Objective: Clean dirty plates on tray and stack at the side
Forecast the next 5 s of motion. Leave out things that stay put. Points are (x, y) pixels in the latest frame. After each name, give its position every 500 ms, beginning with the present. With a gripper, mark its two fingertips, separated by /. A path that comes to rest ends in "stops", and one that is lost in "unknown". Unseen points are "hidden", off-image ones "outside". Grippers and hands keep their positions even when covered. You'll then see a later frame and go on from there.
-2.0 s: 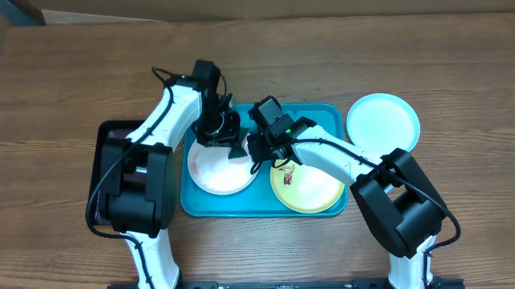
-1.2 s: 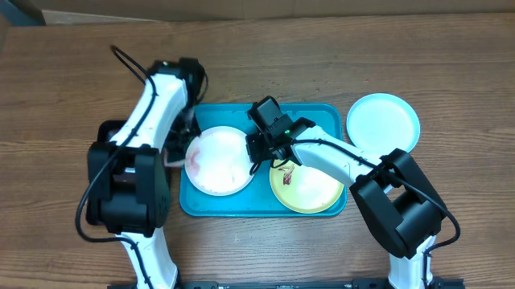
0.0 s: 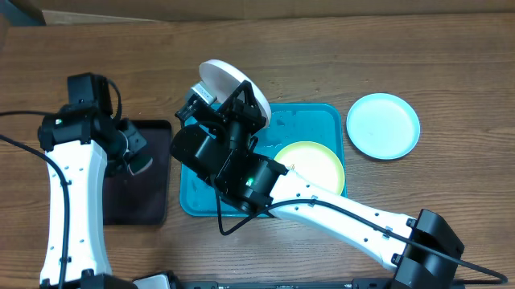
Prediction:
pale pink plate: (235, 95) (251, 87) (299, 115) (307, 108) (307, 108) (307, 108) (298, 110) (320, 116) (367, 123) (382, 126) (383, 126)
robot's right gripper: (253, 86)/(253, 86) (273, 84)/(273, 84) (351, 80)/(351, 80) (358, 97)/(379, 108) (318, 121)/(334, 130) (321, 125)/(336, 134) (324, 131)/(324, 131) (388, 106)/(388, 106) (410, 138)/(419, 147) (344, 149)/(370, 158) (341, 178)/(366, 184)

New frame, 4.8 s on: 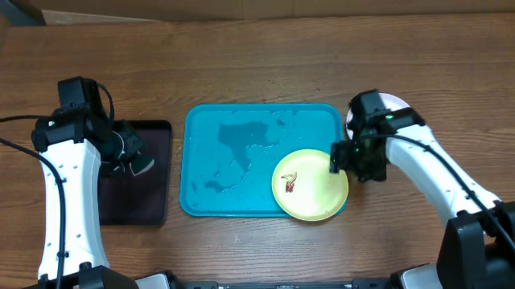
yellow plate: (310, 185) (310, 185) (310, 185) (301, 185) (278, 153) (262, 147) (258, 154) (253, 155) (257, 155) (248, 157) (233, 159)
green and pink sponge: (139, 162) (141, 161) (142, 161) (142, 161) (168, 145) (226, 136) (270, 156) (226, 153) (242, 128) (227, 148) (204, 149)
robot's left gripper: (133, 155)/(134, 155) (134, 154)/(134, 154) (135, 153)/(135, 153) (135, 153)/(135, 153) (154, 142)/(155, 142) (233, 125)/(233, 125) (266, 155)/(266, 155) (220, 152)/(221, 152) (243, 126)/(243, 126) (246, 154)/(246, 153) (183, 150)/(183, 150)
robot's right gripper: (334, 171)/(363, 176) (337, 186)/(359, 193) (341, 198)/(355, 204) (336, 201)/(336, 201) (305, 156)/(305, 156) (296, 162)/(296, 162) stops

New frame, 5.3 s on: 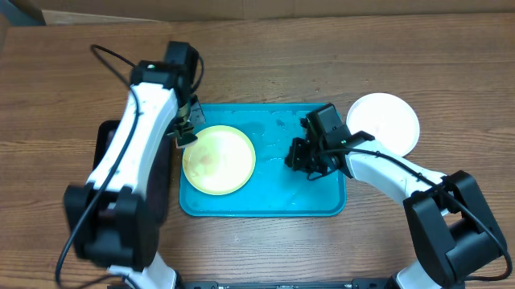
yellow plate: (219, 160) (219, 160) (219, 160) (224, 162) (246, 138) (260, 113) (279, 93) (339, 85) (394, 105) (383, 125) (383, 125)
green and pink sponge: (185, 135) (164, 149) (144, 163) (136, 169) stops
robot's left gripper: (179, 129)/(180, 129) (120, 143)/(120, 142) (127, 163)/(127, 163) stops
robot's right gripper: (285, 160)/(286, 160) (242, 149)/(266, 150) (249, 156)/(267, 158) (253, 161)/(253, 161) (285, 127)/(285, 127) (299, 88)/(299, 88) (285, 92)/(285, 92) (397, 79)/(397, 79) (419, 137)/(419, 137) (378, 132)/(408, 157) (287, 132)/(320, 141)

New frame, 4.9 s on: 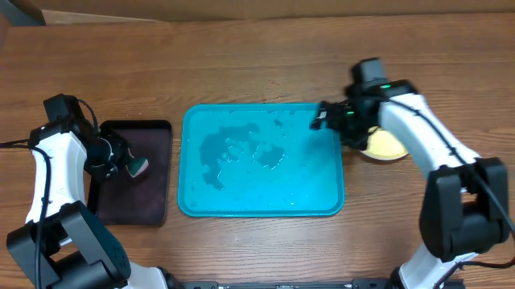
green and pink sponge: (134, 166) (137, 177) stops
robot's left gripper: (128, 161)/(129, 161) (124, 187)/(148, 157) (106, 163)/(133, 129) (119, 169)/(154, 139) stops
robot's right gripper: (305, 129)/(338, 141) (256, 147)/(291, 149) (278, 146)/(318, 148) (313, 193)/(361, 190) (315, 193)/(363, 191) (316, 171)/(362, 172) (357, 161)/(391, 159) (361, 164)/(394, 156) (371, 162)/(406, 160) stops

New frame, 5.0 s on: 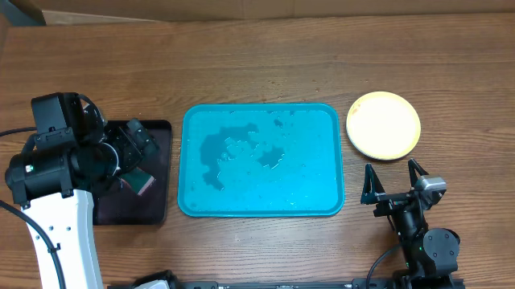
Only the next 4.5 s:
green and pink sponge: (138, 181) hidden hidden (130, 173) stops
robot's left gripper: (120, 169)/(154, 139) (131, 169)/(168, 144) (150, 152)/(190, 149) (155, 159)/(197, 163) (146, 165)/(189, 167) (140, 171)/(183, 169) stops

